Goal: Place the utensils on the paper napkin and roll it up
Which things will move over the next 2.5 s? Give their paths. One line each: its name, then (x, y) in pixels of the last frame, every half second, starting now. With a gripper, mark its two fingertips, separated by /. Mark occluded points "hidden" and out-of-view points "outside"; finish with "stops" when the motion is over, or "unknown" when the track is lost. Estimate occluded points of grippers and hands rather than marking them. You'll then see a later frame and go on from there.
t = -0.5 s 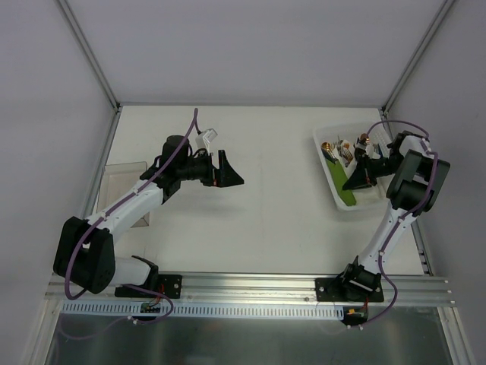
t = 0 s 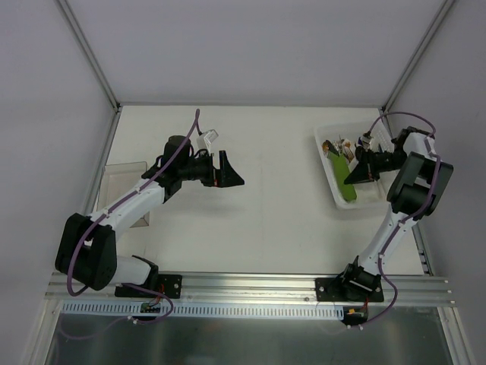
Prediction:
robot's left gripper: (229, 180)/(244, 181) (229, 180)/(244, 181) (229, 180)/(244, 181) (229, 181)/(244, 181) (228, 180)/(244, 181) (211, 170)/(231, 172)
robot's right gripper: (346, 182)/(346, 183) (343, 183)/(343, 183) (342, 189)/(342, 189) (342, 192)/(344, 194) (344, 188)/(350, 192) (349, 170)/(365, 172)

